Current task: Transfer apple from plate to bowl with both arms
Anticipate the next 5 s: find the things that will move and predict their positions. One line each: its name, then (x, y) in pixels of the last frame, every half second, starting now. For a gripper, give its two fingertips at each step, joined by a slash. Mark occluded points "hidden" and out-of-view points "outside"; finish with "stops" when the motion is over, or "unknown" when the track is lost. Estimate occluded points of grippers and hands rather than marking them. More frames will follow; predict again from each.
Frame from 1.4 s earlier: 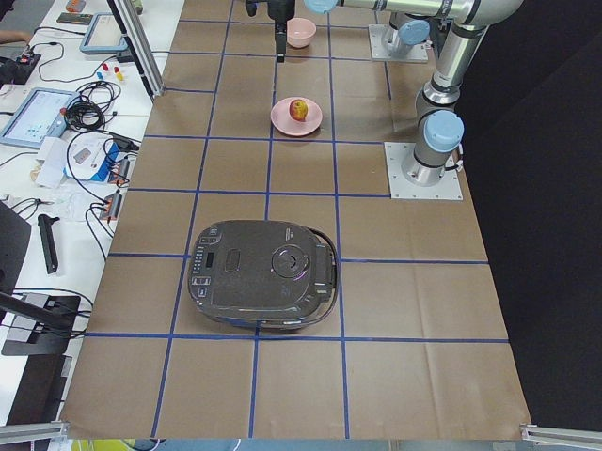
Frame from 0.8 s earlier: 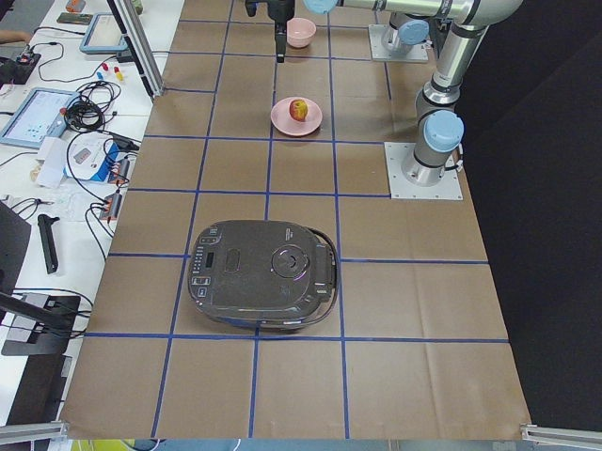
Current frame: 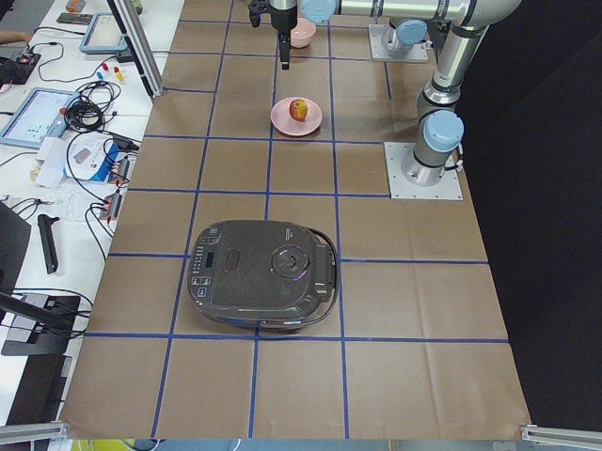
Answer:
red-yellow apple: (298, 109) (298, 109) (298, 109) (298, 109) (298, 109) (299, 104) (301, 97) (303, 90) (302, 75) (297, 57) (295, 50)
pink bowl: (299, 32) hidden hidden hidden (297, 34) (297, 42) (296, 53) (295, 64) stops
left gripper: (285, 70)/(286, 54) (294, 88)/(294, 72) (293, 99)/(297, 83) (290, 108)/(298, 94) (289, 116)/(299, 102) (291, 112)/(300, 98) (294, 104)/(302, 92) (297, 97)/(304, 85) (297, 82)/(302, 70) (295, 63)/(298, 52) (294, 55)/(297, 45)
right gripper: outside outside outside (300, 24)/(300, 17) (298, 27)/(298, 22) (297, 35)/(297, 31) (296, 46)/(296, 41) (295, 56)/(295, 50) outside outside outside

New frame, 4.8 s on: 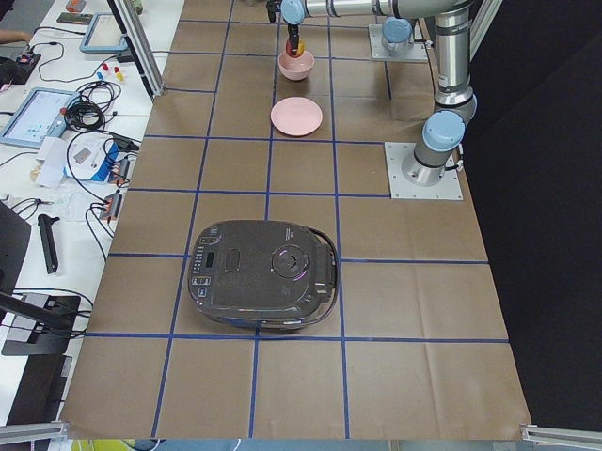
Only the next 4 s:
red-yellow apple: (294, 47) (296, 54) (297, 60) (297, 64) stops
left gripper: (293, 53)/(296, 42) (295, 59)/(297, 49) (297, 66)/(298, 55) (294, 67)/(295, 56) (285, 62)/(287, 50) (276, 58)/(279, 44) (289, 57)/(289, 42) (287, 58)/(288, 43) (281, 60)/(283, 45)

